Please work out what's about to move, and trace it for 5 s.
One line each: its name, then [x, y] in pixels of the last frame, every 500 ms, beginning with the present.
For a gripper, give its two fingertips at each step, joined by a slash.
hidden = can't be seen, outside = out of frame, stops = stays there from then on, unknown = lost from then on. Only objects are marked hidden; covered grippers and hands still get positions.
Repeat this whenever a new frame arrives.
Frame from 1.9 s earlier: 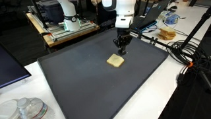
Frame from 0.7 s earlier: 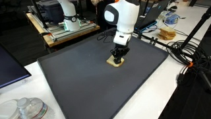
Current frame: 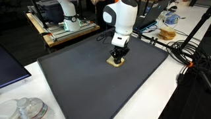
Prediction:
gripper: [116, 61]/[119, 60] [117, 61]/[119, 61] [117, 61]/[119, 60] [117, 61]/[119, 60] [117, 61]/[119, 60] [117, 61]/[119, 60] [117, 61]/[119, 60] [117, 59]/[120, 59] [117, 54]/[120, 53] [119, 51]/[122, 50] [124, 46]/[127, 46]

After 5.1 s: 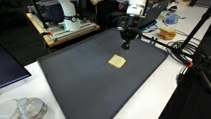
gripper: [125, 45]/[127, 45] [126, 46]/[128, 46] [127, 49]/[129, 49] [130, 53]/[133, 52] [128, 58]/[130, 57] [123, 60]/[126, 59] [120, 64]/[123, 62] [115, 69]/[118, 67] [113, 72]/[116, 71] [108, 65]/[111, 63] [107, 52]/[110, 50]

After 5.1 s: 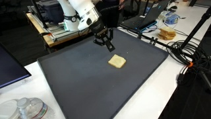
gripper: [109, 48]/[111, 47] [115, 39]/[118, 38] [111, 41]/[114, 40] [118, 35]/[120, 34] [115, 39]/[118, 38] [117, 49]/[120, 49] [118, 55]/[121, 54] [116, 57]/[118, 57] stops

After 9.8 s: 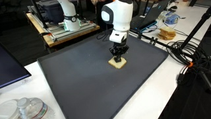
gripper: [117, 59]/[119, 58] [117, 59]/[119, 58] [117, 59]/[119, 58] [117, 59]/[119, 58] [117, 59]/[119, 58] [117, 59]/[119, 58] [115, 59]/[118, 59] [115, 56]/[117, 55] [115, 52]/[117, 52] [120, 47]/[122, 47] [120, 45]/[123, 45]

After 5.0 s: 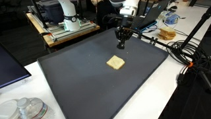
gripper: [120, 45]/[123, 45] [122, 46]/[124, 46] [123, 47]/[125, 47] [127, 50]/[129, 50] [130, 55]/[132, 55] [128, 60]/[130, 59] [124, 64]/[127, 63] [121, 67]/[124, 66] [119, 69]/[122, 68] [116, 74]/[119, 72] [113, 75]/[116, 73]

